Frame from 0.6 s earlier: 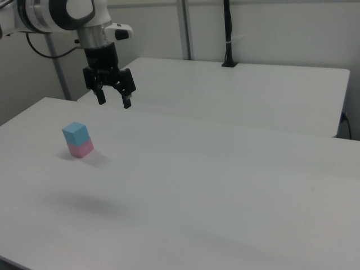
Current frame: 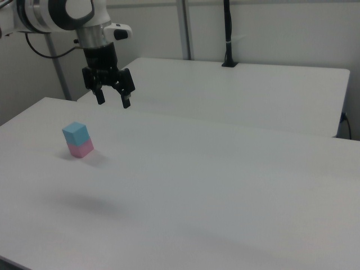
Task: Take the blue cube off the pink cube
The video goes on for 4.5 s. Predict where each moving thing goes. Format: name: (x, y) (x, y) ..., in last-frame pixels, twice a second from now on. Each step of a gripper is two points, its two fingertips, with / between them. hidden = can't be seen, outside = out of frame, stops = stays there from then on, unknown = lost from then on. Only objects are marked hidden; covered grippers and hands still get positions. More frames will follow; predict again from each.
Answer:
blue cube: (76, 134) (76, 134) (76, 134) (76, 134) (83, 131) (90, 128) (100, 129) (113, 137) (127, 146) (138, 153)
robot gripper: (101, 103)/(127, 107) (85, 101)/(108, 107) (69, 102)/(90, 110) (62, 121)/(79, 128) (70, 121)/(87, 129) (79, 120)/(95, 128) (88, 119)/(104, 126) (97, 114)/(116, 121) (106, 110)/(129, 115) (113, 107)/(138, 111)

